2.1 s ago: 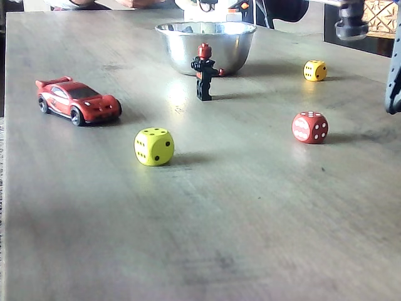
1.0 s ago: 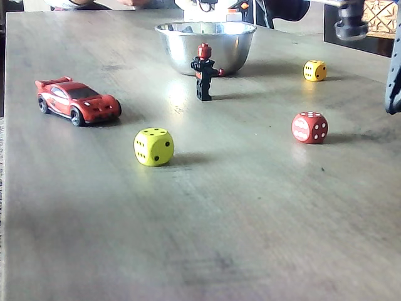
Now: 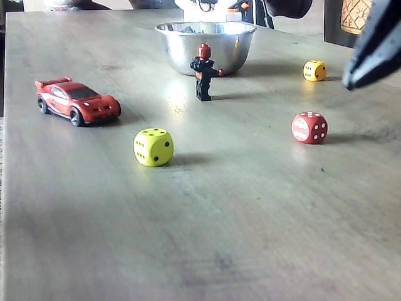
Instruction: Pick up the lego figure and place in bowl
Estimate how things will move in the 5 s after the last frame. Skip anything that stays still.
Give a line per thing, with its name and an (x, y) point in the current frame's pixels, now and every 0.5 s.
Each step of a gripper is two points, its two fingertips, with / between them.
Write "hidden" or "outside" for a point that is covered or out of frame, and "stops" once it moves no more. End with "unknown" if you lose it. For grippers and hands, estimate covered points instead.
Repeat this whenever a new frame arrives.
black robot gripper: (345, 85)/(350, 88) (293, 54)/(296, 58) outside outside outside outside outside outside outside outside outside

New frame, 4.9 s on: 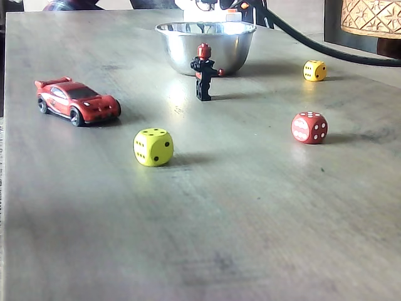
black robot gripper: outside outside outside (208, 25)/(213, 26) (202, 15)/(206, 15) (201, 12)/(205, 13) (192, 28)/(209, 29) (180, 48)/(215, 49) (173, 62)/(219, 63) (179, 74)/(225, 74) (179, 79)/(225, 78)

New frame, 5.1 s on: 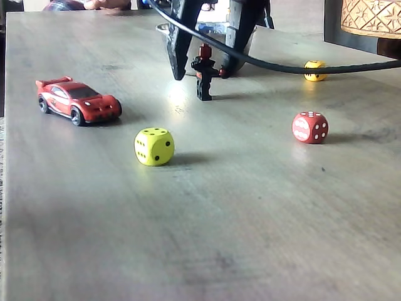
black and red lego figure: (205, 71) (211, 70) (217, 69) (208, 20) hidden hidden (211, 2) hidden hidden hidden hidden
black robot gripper: (179, 79)/(224, 78) (193, 78)/(224, 78) (208, 78)/(224, 78) (201, 28)/(214, 29) outside outside (201, 6)/(216, 9) (188, 3)/(215, 9) (192, 4)/(215, 9) (207, 7)/(215, 9) outside

